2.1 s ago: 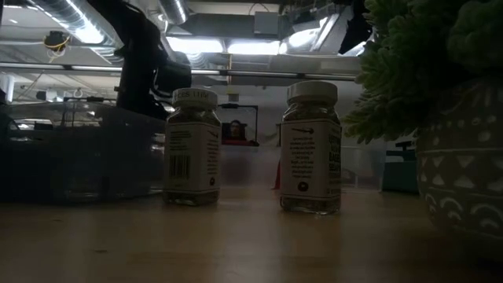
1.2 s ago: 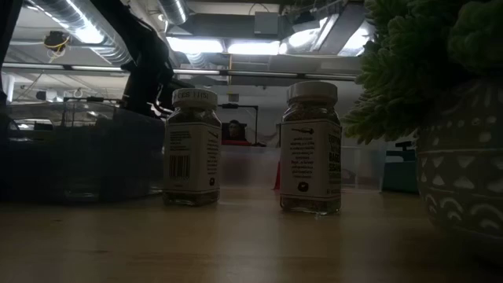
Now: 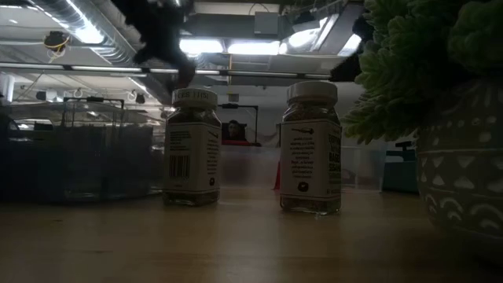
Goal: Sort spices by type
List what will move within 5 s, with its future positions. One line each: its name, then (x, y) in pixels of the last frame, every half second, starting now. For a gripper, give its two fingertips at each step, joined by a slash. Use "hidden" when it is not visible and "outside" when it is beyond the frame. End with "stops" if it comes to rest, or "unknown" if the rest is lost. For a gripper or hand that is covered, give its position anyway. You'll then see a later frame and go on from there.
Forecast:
spice jar with red label: (178, 52) hidden hidden hidden hidden hidden hidden (289, 4) (295, 8) (304, 15) (327, 31)
robot's left gripper: (188, 70)/(188, 70) outside outside outside outside outside outside outside (293, 3)/(293, 2) (279, 49)/(281, 43) (260, 79)/(260, 74)
robot's right gripper: (333, 71)/(332, 77) (297, 30)/(295, 43) (299, 2)/(292, 15) outside/(298, 5) outside outside/(304, 1) outside/(299, 3) outside outside (310, 8)/(309, 8) (322, 20)/(322, 20)

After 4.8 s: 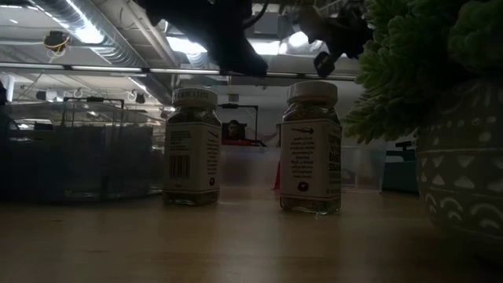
spice jar with red label: (319, 26) (329, 33) (330, 44) (330, 58) (340, 109) (341, 147) (340, 159) stops
robot's left gripper: (265, 74)/(265, 68) (260, 79)/(260, 74) (258, 84)/(258, 79) (249, 93)/(250, 89) (249, 93)/(250, 89) (249, 93)/(250, 89) (250, 93)/(250, 89) (250, 93)/(250, 89) (250, 93)/(250, 89) (249, 93)/(250, 89) (252, 89)/(252, 84)
robot's right gripper: (317, 16)/(317, 16) (329, 23)/(329, 23) (304, 54)/(303, 54) (307, 65)/(307, 65) (323, 99)/(323, 99) (329, 132)/(329, 132) (334, 147)/(334, 147) (332, 153)/(332, 153) (332, 154)/(332, 153) (332, 145)/(333, 143) (333, 127)/(334, 126)

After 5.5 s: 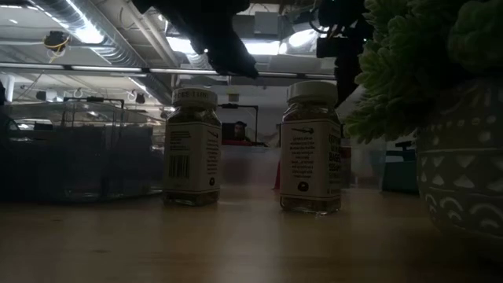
white-capped spice jar with barcode: (193, 147) (193, 147) (193, 147) (193, 147) (193, 147) (206, 111) (219, 76) (183, 68) (158, 100) (167, 136) (171, 148)
robot's left gripper: (254, 74)/(252, 66) (253, 74)/(249, 55) (217, 81)/(197, 60) (211, 100)/(188, 85) (208, 130)/(183, 121) (207, 149)/(185, 146) (229, 104)/(215, 96) (191, 67)/(182, 54) (159, 107)/(149, 101) (176, 137)/(170, 135) (174, 151)/(169, 150)
robot's right gripper: (335, 106)/(336, 106) (336, 105)/(336, 105) (338, 106)/(338, 106) (338, 106)/(338, 106) (339, 106)/(339, 106) (338, 106)/(339, 106) (339, 99)/(340, 99) (347, 91)/(347, 92) stops

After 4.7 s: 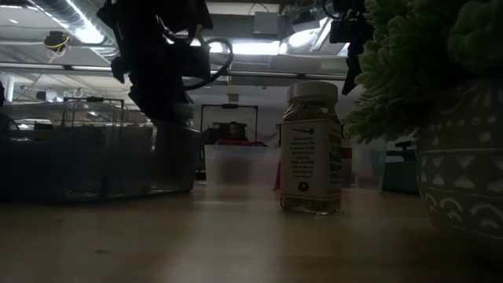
white-capped bagel seasoning jar: (311, 147) (311, 147) (311, 147) (311, 147) (311, 147) (311, 147) (314, 147) (314, 147) (314, 146) (302, 79) (224, 57)
robot's left gripper: (179, 144)/(174, 142) (173, 153)/(167, 151) (167, 136)/(159, 132) (168, 98)/(160, 88) (249, 54)/(246, 33) (278, 84)/(265, 70) (290, 130)/(274, 120) (323, 131)/(309, 119) (333, 135)/(322, 122) (325, 86)/(317, 68) (236, 23)/outside
robot's right gripper: (347, 91)/(347, 92) (347, 91)/(347, 92) (347, 91)/(347, 92) (347, 91)/(347, 92) (347, 91)/(347, 92) (347, 91)/(347, 92) (347, 91)/(347, 92) (347, 91)/(347, 92) (347, 91)/(347, 92) (347, 91)/(347, 92) (359, 91)/(359, 95)

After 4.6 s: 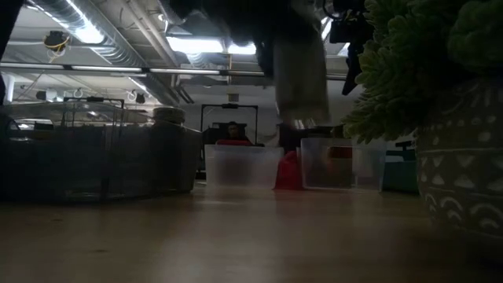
white-capped bagel seasoning jar: (299, 63) (205, 56) (143, 74) (136, 117) (139, 139) (140, 144) stops
robot's left gripper: (316, 60)/(309, 39) (216, 30)/(207, 8) (173, 65)/(162, 51) (161, 124)/(149, 117) (167, 137)/(157, 132) (165, 139)/(155, 132) (163, 136)/(148, 129) (162, 105)/(148, 91) (164, 104)/(154, 88) (164, 105)/(158, 89) (164, 113)/(157, 100)
robot's right gripper: (347, 91)/(347, 92) (367, 91)/(367, 96) (386, 87)/(388, 95) stops

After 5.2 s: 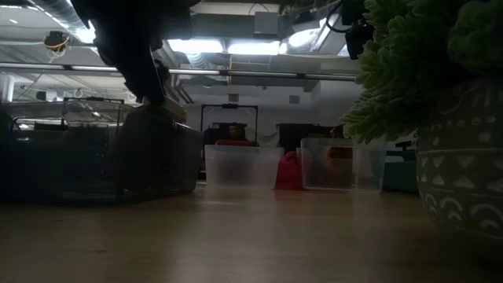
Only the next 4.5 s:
white-capped bagel seasoning jar: (141, 145) (141, 145) (99, 144) stops
robot's left gripper: (168, 117)/(161, 104) (165, 116)/(159, 108) (155, 114)/(144, 103) (168, 105)/(162, 96) (180, 40)/(174, 31) (163, 59)/(158, 56) (162, 64)/(158, 64) (151, 67)/(147, 67) stops
robot's right gripper: (384, 88)/(386, 96) (384, 88)/(386, 96) (384, 88)/(386, 96) (384, 88)/(386, 96) (400, 81)/(404, 91) (440, 66)/(448, 75) (454, 45)/(468, 58) (463, 101)/(498, 109) (462, 158)/(498, 163) (446, 183)/(482, 191)

